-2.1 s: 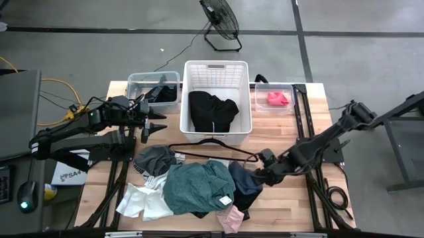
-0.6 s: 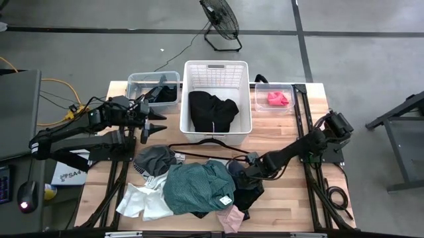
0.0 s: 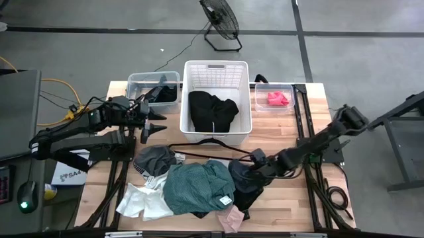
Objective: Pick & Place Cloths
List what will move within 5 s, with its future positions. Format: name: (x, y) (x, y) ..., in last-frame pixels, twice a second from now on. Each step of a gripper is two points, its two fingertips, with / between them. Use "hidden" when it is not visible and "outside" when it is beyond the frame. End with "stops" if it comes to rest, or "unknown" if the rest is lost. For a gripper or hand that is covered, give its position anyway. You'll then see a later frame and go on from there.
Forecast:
navy blue cloth: (244, 175) (248, 166) (259, 171) (270, 176) (279, 177) (276, 174) (276, 174) (276, 174) (276, 174) (278, 166) (276, 147)
black cloth: (245, 195) (247, 192) (248, 190) (248, 188) (253, 189) stops
robot's right gripper: (248, 171)/(248, 171) (250, 159)/(250, 159) (255, 151)/(255, 151) (278, 171)/(278, 171) (291, 172)/(291, 172) (284, 168)/(288, 166) (268, 168)/(277, 167) (268, 168)/(277, 168) (270, 169)/(275, 169) (277, 163)/(277, 162) (279, 145)/(279, 145)

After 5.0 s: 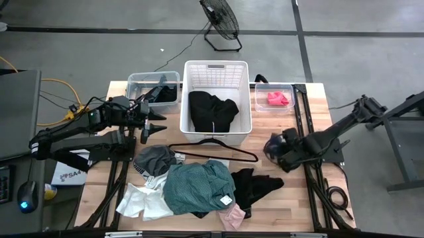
navy blue cloth: (276, 147) (276, 118) (276, 95) (275, 96) stops
robot's right gripper: (279, 145)/(279, 145) (280, 114)/(280, 114) (281, 94)/(281, 94) (282, 87)/(282, 87) (274, 92)/(274, 92) (269, 97)/(273, 96) (271, 90)/(279, 89) (278, 98)/(279, 98) (277, 95)/(280, 94) (272, 119)/(279, 117) (270, 146)/(276, 143)

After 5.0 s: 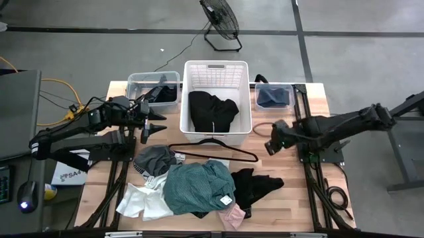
black cloth: (253, 189) (253, 189) (253, 189) (252, 188) (251, 187) (249, 186) (256, 183) (260, 178) (253, 168) (244, 158) (243, 131)
light pink cloth: (231, 216) (231, 216) (231, 216) (232, 215) (234, 214) (235, 214) (249, 209) (255, 203) (253, 192) stops
robot's left gripper: (166, 118)/(166, 127) (166, 118)/(166, 127) (166, 118)/(166, 127) (166, 119)/(166, 127) (166, 119)/(166, 127) (166, 119)/(166, 127) (166, 119)/(166, 127) (166, 119)/(166, 127) (166, 119)/(166, 127) (167, 117)/(167, 125) (174, 110)/(174, 120)
robot's right gripper: (270, 146)/(276, 143) (263, 172)/(267, 166) (255, 186)/(260, 181) (252, 186)/(259, 181) (244, 190)/(254, 182) (256, 181)/(258, 177) (273, 180)/(273, 179) (269, 174)/(269, 174) (263, 170)/(263, 170) (261, 158)/(261, 158) (257, 135)/(257, 135)

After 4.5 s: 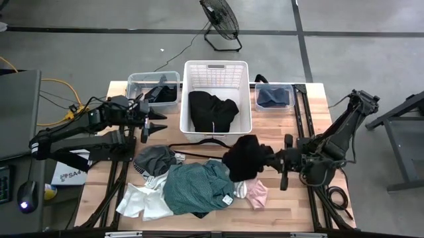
black cloth: (244, 158) (243, 131) (241, 105) (234, 95) (227, 100) (219, 111) (217, 116) (216, 118) (215, 118) (203, 109) (176, 86)
robot's left gripper: (167, 117)/(167, 125) (174, 110)/(174, 120) (184, 108)/(183, 119) (196, 104)/(197, 121) (217, 100)/(219, 116) (219, 98)/(222, 115) (221, 103)/(222, 121) (222, 111)/(222, 121) (222, 115)/(222, 116) (214, 101)/(215, 102) (175, 77)/(176, 78)
robot's right gripper: (261, 158)/(261, 158) (257, 135)/(257, 135) (254, 107)/(254, 106) (248, 93)/(248, 93) (234, 99)/(234, 98) (228, 110)/(228, 110) (223, 114)/(223, 114) (222, 117)/(222, 116) (222, 115)/(223, 112) (231, 123)/(233, 109) (234, 119)/(238, 106)

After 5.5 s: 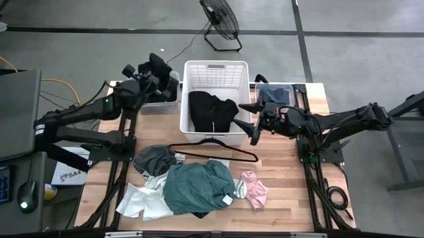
black cloth: (161, 74) (159, 79) (159, 88) stops
robot's left gripper: (156, 66)/(157, 67) (149, 60)/(150, 61) (153, 71)/(154, 72) (154, 80)/(155, 81) (159, 84)/(160, 84) (161, 90)/(161, 90) (158, 88)/(166, 92) (153, 79)/(161, 82) (155, 91)/(160, 96) (161, 103)/(165, 109) (161, 104)/(165, 110)
robot's right gripper: (234, 120)/(238, 106) (233, 120)/(238, 107) (233, 121)/(238, 109) (233, 121)/(238, 109) (233, 122)/(238, 109) (233, 122)/(238, 110) (233, 123)/(238, 110) (233, 123)/(238, 111) (239, 141)/(243, 130) (254, 178)/(253, 164) (257, 193)/(254, 179)

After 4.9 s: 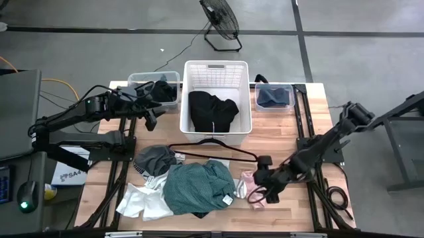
light pink cloth: (254, 190) (254, 190) (256, 192) (265, 183) (275, 174) (275, 149) (274, 121) (272, 98) (269, 98) stops
robot's right gripper: (256, 191)/(254, 177) (258, 197)/(254, 183) (258, 195)/(257, 189) (266, 201)/(266, 201) (275, 184)/(275, 184) (281, 147)/(281, 147) (281, 117)/(281, 117) (275, 96)/(275, 96) (269, 97)/(269, 97) (268, 100)/(269, 100) (268, 97)/(274, 96)

